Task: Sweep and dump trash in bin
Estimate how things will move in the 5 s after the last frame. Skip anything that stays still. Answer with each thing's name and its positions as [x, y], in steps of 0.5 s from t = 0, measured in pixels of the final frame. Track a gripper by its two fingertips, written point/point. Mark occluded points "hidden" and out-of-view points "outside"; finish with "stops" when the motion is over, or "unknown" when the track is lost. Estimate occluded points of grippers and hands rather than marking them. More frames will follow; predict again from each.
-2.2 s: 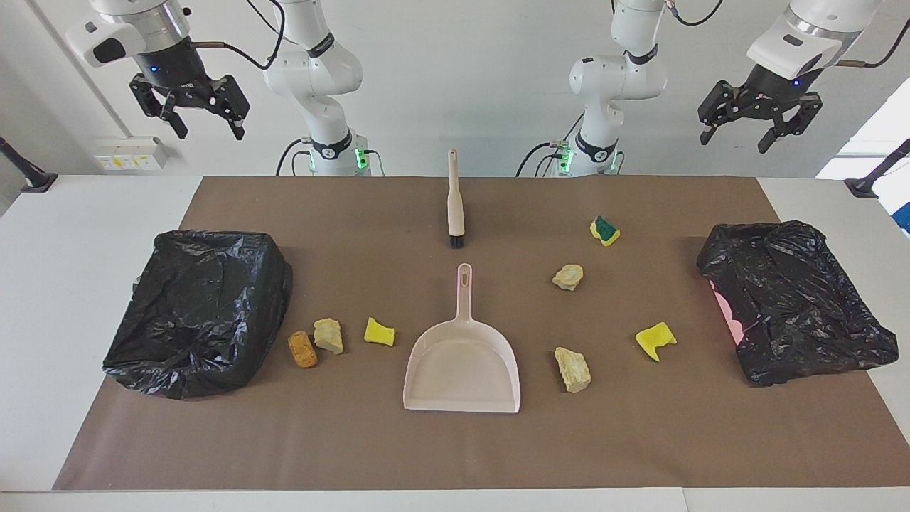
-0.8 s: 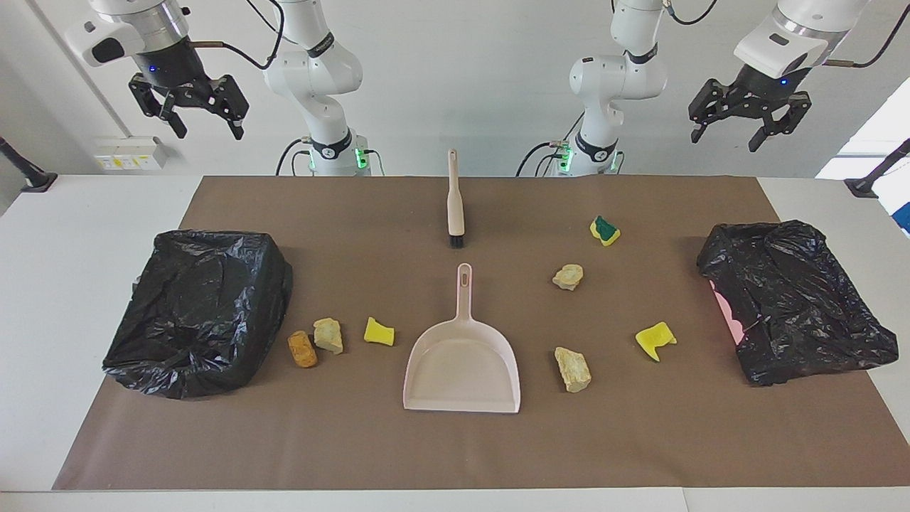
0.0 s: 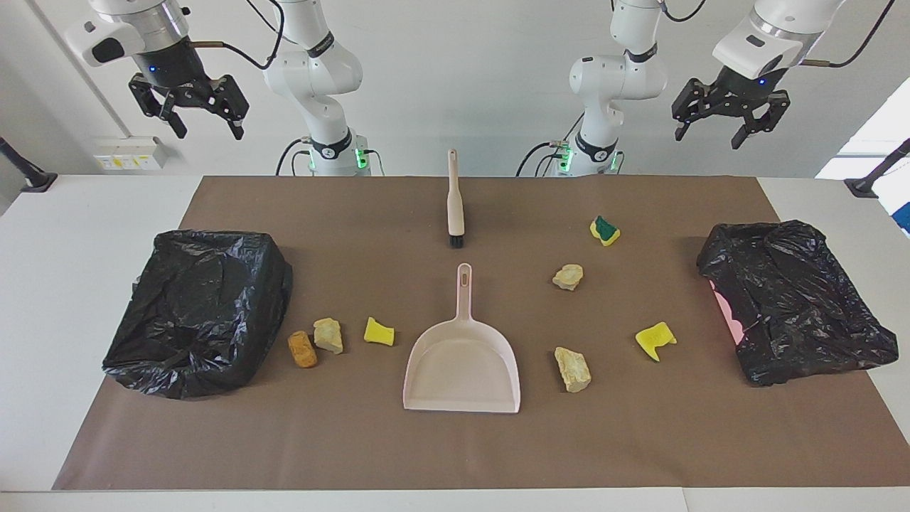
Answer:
robot's left gripper: [681, 137]/[734, 144] [625, 144]/[674, 151] [530, 145]/[572, 152] [474, 131]/[512, 138] [441, 155]/[475, 160] [436, 166]/[469, 168] [435, 177]/[466, 178] [440, 180]/[458, 180] [454, 177]/[457, 177] [452, 173]/[468, 172] [451, 175]/[469, 175]
robot's right gripper: [185, 135]/[237, 136] [184, 135]/[237, 137] [182, 135]/[235, 137] [212, 164]/[262, 164] [286, 221]/[335, 218] [342, 248]/[389, 248] [397, 267]/[443, 265] [442, 286]/[484, 282] [443, 294]/[483, 290] [450, 294]/[475, 291] [442, 289]/[457, 288]

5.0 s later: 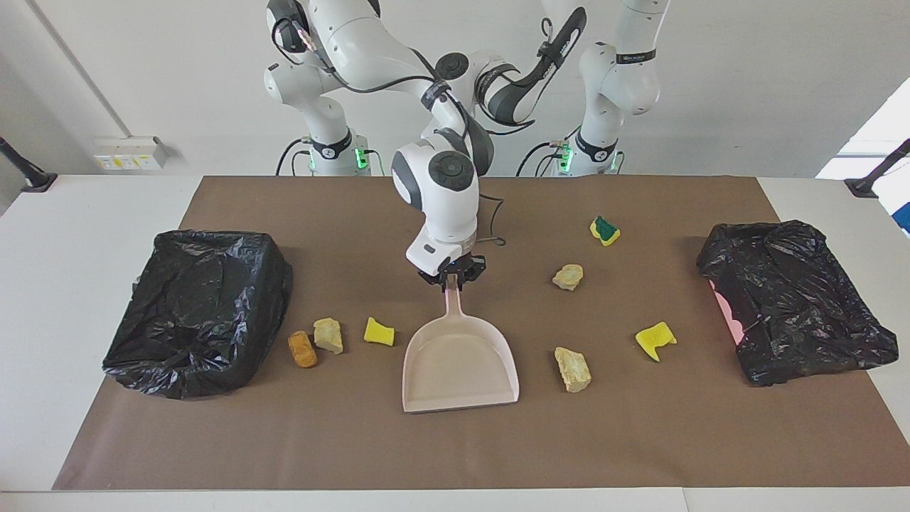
pink dustpan: [459, 354] [382, 318] [378, 312] [405, 283] [430, 265] [450, 253] [456, 257] [462, 269] [469, 279] [476, 281] [476, 282]
hand brush with black bristles: hidden [465, 203] [465, 203] [511, 225] [596, 263] [673, 299] [681, 312] [646, 296] [580, 270] [559, 257] [584, 227]
small croissant piece: [567, 277] [567, 277] [567, 277] [567, 277] [567, 277] [567, 277] [567, 277] [566, 277] [560, 273] [539, 265] [543, 267]
torn yellow sponge piece: [654, 338] [654, 338] [654, 338] [654, 338] [654, 338] [654, 338] [651, 337] [626, 327] [560, 300] [543, 291] [545, 293]
robot's left gripper: [451, 176]/[469, 175] [457, 178]/[468, 177] [467, 180]/[476, 179] [518, 209]/[528, 206] [592, 246]/[603, 244] [664, 269]/[675, 267] [664, 282]/[675, 282] [640, 262]/[651, 263] [576, 238]/[586, 239] [553, 220]/[563, 220] [577, 188]/[587, 186]
robot's right gripper: [441, 288]/[455, 287] [371, 243]/[388, 242] [353, 231]/[368, 226] [342, 242]/[349, 230] [375, 255]/[376, 243] [388, 252]/[388, 240] [400, 257]/[399, 246] [402, 259]/[404, 248] [411, 262]/[414, 251] stops

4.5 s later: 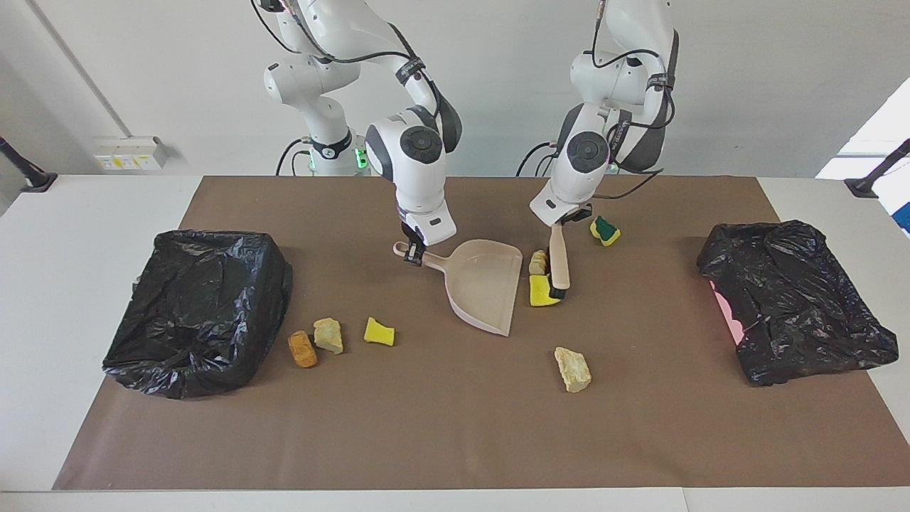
hand brush with black bristles: [557, 256] [584, 227] [606, 204] [609, 208] [599, 224] [576, 237] [528, 251] [511, 250] [567, 297] [607, 338] [602, 352]
green and yellow sponge piece: [604, 230] [604, 230] [604, 230] [603, 233] [597, 246] [574, 259] [517, 276] [482, 276] stops
small croissant piece: [537, 265] [543, 267] [548, 269] [550, 270] [550, 270] [542, 274] [505, 292] [488, 301] stops
torn yellow sponge piece: [542, 290] [545, 293] [547, 294] [547, 294] [547, 294] [545, 298] [533, 314] stops
robot's left gripper: [553, 219]/[563, 219] [577, 188]/[587, 186] [580, 175]/[589, 171] [580, 184]/[586, 178] [567, 210]/[574, 205] [525, 231]/[533, 227] [499, 223]/[508, 223] [498, 216]/[507, 217] [551, 263]/[562, 263] [602, 313]/[614, 313] [607, 330]/[619, 331]

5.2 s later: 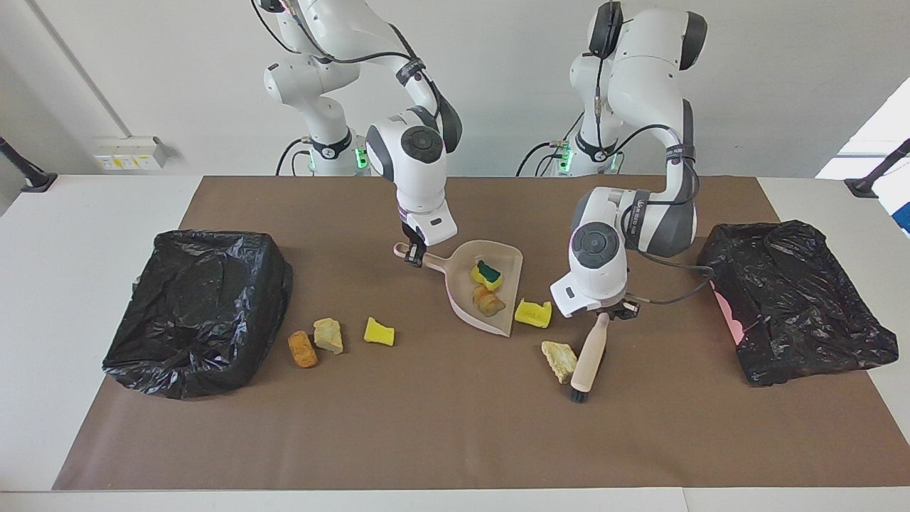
pink dustpan: [476, 282] [476, 282] [476, 282] [476, 282] [459, 279] [428, 272] [386, 262] [329, 255] [216, 247] [147, 245] [134, 254]
hand brush with black bristles: [590, 354] [540, 297] [521, 276] [526, 272] [536, 270] [537, 266] [521, 246] [494, 214] [481, 202] stops
green and yellow sponge piece: [486, 274] [480, 267] [475, 265] [476, 265] [460, 263] [429, 255] [389, 246] [334, 237] [229, 230] [163, 229] [210, 272]
small croissant piece: [488, 300] [471, 290] [463, 287] [462, 287] [444, 284] [412, 276] [370, 266] [311, 258] [197, 246] [128, 241] [204, 255]
torn yellow sponge piece: [533, 314] [509, 285] [498, 275] [500, 277] [487, 275] [458, 267] [419, 258] [363, 252] [258, 246] [194, 246] [230, 258]
large pale bread chunk: [559, 360] [505, 317] [485, 303] [483, 305] [466, 304] [434, 298] [389, 290] [325, 283] [205, 272] [133, 268] [209, 310]
robot's left gripper: [600, 312]/[611, 315] [555, 258]/[565, 263] [526, 236]/[536, 240] [532, 234]/[542, 236] [532, 234]/[543, 235] [524, 227]/[534, 226] [487, 186]/[496, 186] [471, 172]/[480, 172] [470, 177]/[479, 176] [462, 177]/[486, 176] [475, 196]/[512, 199]
robot's right gripper: [417, 266]/[421, 255] [417, 266]/[421, 255] [417, 266]/[421, 255] [417, 266]/[421, 255] [402, 265]/[406, 253] [345, 244]/[351, 232] [271, 225]/[279, 213] [186, 214]/[197, 203] [98, 190]/[112, 180] [55, 211]/[66, 199] [45, 218]/[52, 204]

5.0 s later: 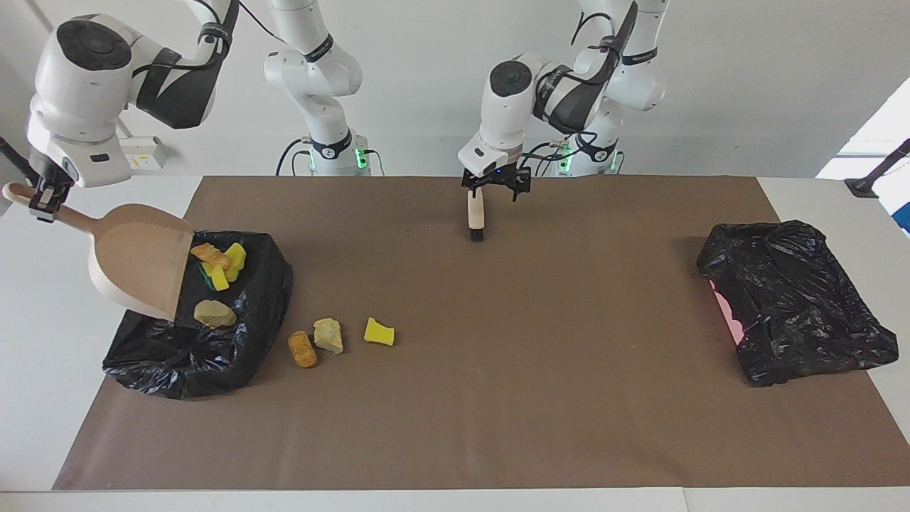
pink dustpan: [134, 255] [178, 245] [222, 235] [340, 257] [438, 312] [481, 348] [492, 354] stops
green and yellow sponge piece: [213, 274] hidden hidden [229, 263] stops
small croissant piece: [209, 256] [215, 296] [220, 336] stops
torn yellow sponge piece: [233, 259] [212, 271] [190, 283] stops
large pale bread chunk: [215, 313] hidden hidden [198, 252] stops
robot's left gripper: [477, 197]/[515, 201] [573, 187]/[621, 195] [660, 150]/[714, 160] [695, 146]/[749, 153] [695, 142]/[749, 149] [695, 142]/[750, 149] [675, 154]/[729, 161] [599, 205]/[649, 208] [595, 221]/[645, 223] [570, 254]/[618, 257] [483, 291]/[526, 293]
robot's right gripper: [45, 218]/[52, 204] [39, 159]/[49, 146] [136, 177]/[149, 167] [285, 191]/[300, 184] [433, 244]/[447, 243] [482, 284]/[496, 284] [484, 289]/[498, 289] [477, 290]/[502, 289] [434, 263]/[475, 264] [442, 185]/[482, 184] [458, 161]/[492, 160]

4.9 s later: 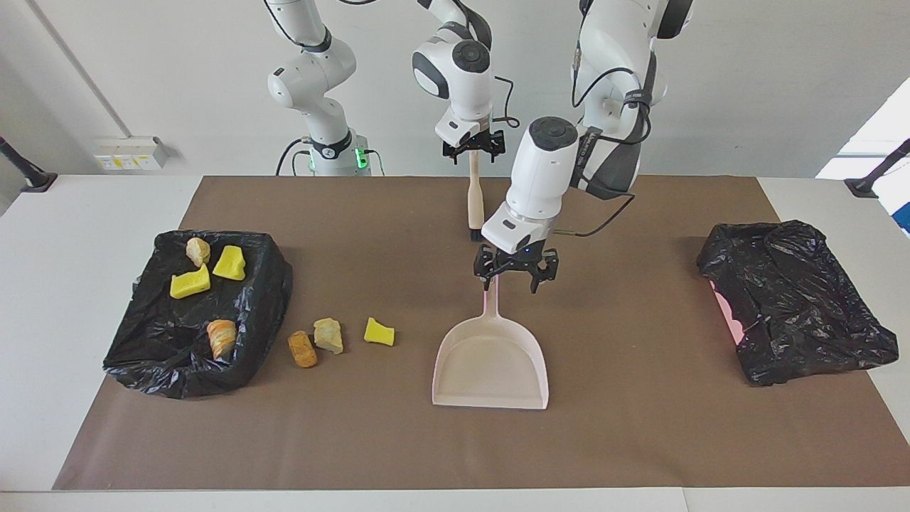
pink dustpan: [491, 354] [491, 354] [491, 354] [491, 356] [498, 356] [502, 337] [499, 312] [492, 306] stops
hand brush with black bristles: [475, 198] [475, 198] [475, 198] [473, 200] [448, 198] [403, 223] [357, 262] [321, 293] [294, 316] [289, 324] [317, 323]
robot's left gripper: [488, 289]/[531, 291] [482, 306]/[524, 307] [477, 307]/[517, 308] [484, 309]/[508, 310] [493, 310]/[507, 310] [531, 286]/[544, 292] [539, 280]/[546, 290] [532, 282]/[537, 293] stops
robot's right gripper: [457, 162]/[491, 160] [462, 170]/[494, 169] [463, 174]/[493, 173] [469, 178]/[478, 178] [454, 175]/[463, 175] [401, 186]/[410, 187] [360, 227]/[371, 228] [315, 258]/[326, 260] [287, 276]/[299, 277] [281, 284]/[292, 285] [307, 286]/[319, 286]

